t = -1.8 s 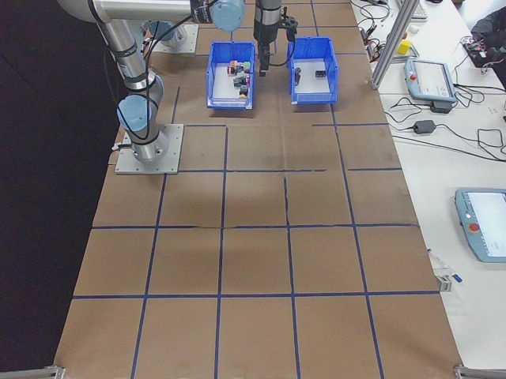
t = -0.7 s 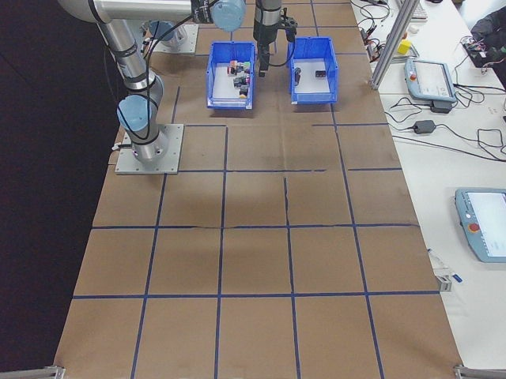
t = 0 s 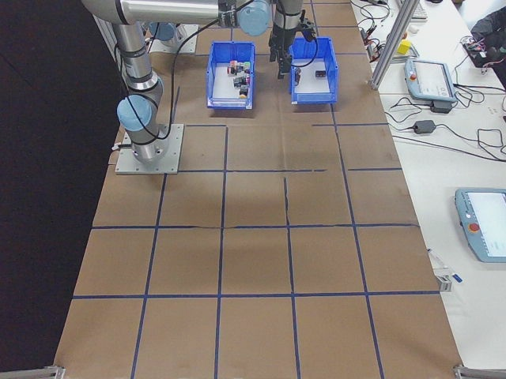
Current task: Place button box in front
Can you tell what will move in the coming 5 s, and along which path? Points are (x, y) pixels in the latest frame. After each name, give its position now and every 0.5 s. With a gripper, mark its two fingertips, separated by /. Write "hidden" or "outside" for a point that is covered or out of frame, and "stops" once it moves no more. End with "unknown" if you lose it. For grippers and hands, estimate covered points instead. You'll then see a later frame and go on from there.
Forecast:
blue bin with colored buttons: (231, 75) (231, 75) (231, 75) (231, 75) (231, 75) (231, 75) (231, 75) (231, 75) (233, 72) (240, 65) (247, 58)
blue bin with black parts: (313, 70) (313, 70) (313, 70) (313, 70) (313, 70) (313, 70) (313, 70) (317, 65) (322, 69) (328, 90) (333, 110)
robot's left gripper: outside outside outside/(231, 3) (192, 21)/(211, 24) (194, 32)/(213, 35) (200, 53)/(219, 56) (201, 59)/(220, 61) (206, 64)/(222, 65) (214, 68)/(218, 69) (218, 66)/(218, 66) (226, 54)/(227, 54)
robot's right gripper: (271, 62)/(278, 79) (289, 61)/(305, 73) (294, 54)/(315, 59) (286, 45)/(306, 46) (278, 45)/(297, 44) (277, 59)/(295, 57) (286, 64)/(291, 63) (292, 61)/(293, 61) (304, 54)/(305, 54) (316, 70)/(317, 70) (315, 95)/(317, 94)

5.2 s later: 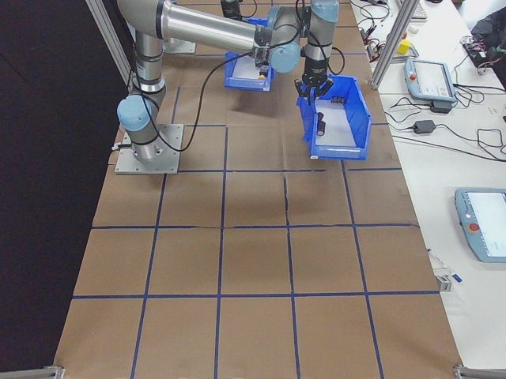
blue bin with colored buttons: (250, 55) (287, 51) (320, 48) (318, 56) (317, 63) (315, 70) (312, 72) stops
blue bin with black parts: (335, 118) (311, 126) (288, 133) (285, 133) (281, 134) (278, 134) (274, 135) (267, 131) (256, 123) (252, 109) (249, 94)
robot's left gripper: (234, 48)/(235, 48) (267, 36)/(267, 36) (304, 44)/(305, 44) (308, 58)/(310, 57) (296, 63)/(298, 62) (291, 65)/(297, 64) (286, 60)/(305, 57) (279, 38)/(298, 38) outside/(279, 4) outside outside
robot's right gripper: (311, 102)/(313, 102) (288, 114)/(289, 114) (261, 119)/(263, 119) (255, 120)/(256, 120) (254, 120)/(255, 120) (252, 121)/(254, 121) (252, 121)/(254, 121) (245, 119)/(247, 119) (233, 110)/(235, 111) (229, 93)/(231, 94) (226, 83)/(228, 83)

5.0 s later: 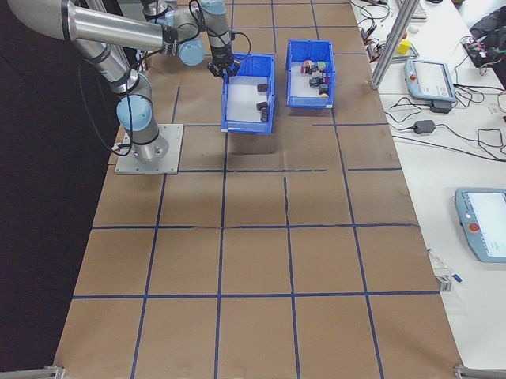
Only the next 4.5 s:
blue bin with black parts: (248, 93) (245, 88) (243, 86) stops
robot's right gripper: (226, 82)/(228, 82) (223, 79)/(225, 79) (222, 77)/(224, 77) (212, 75)/(231, 73) (217, 63)/(236, 61) (229, 57)/(250, 57) (253, 63)/(272, 71) (270, 54)/(280, 68) (278, 53)/(278, 70) (277, 55)/(275, 71)

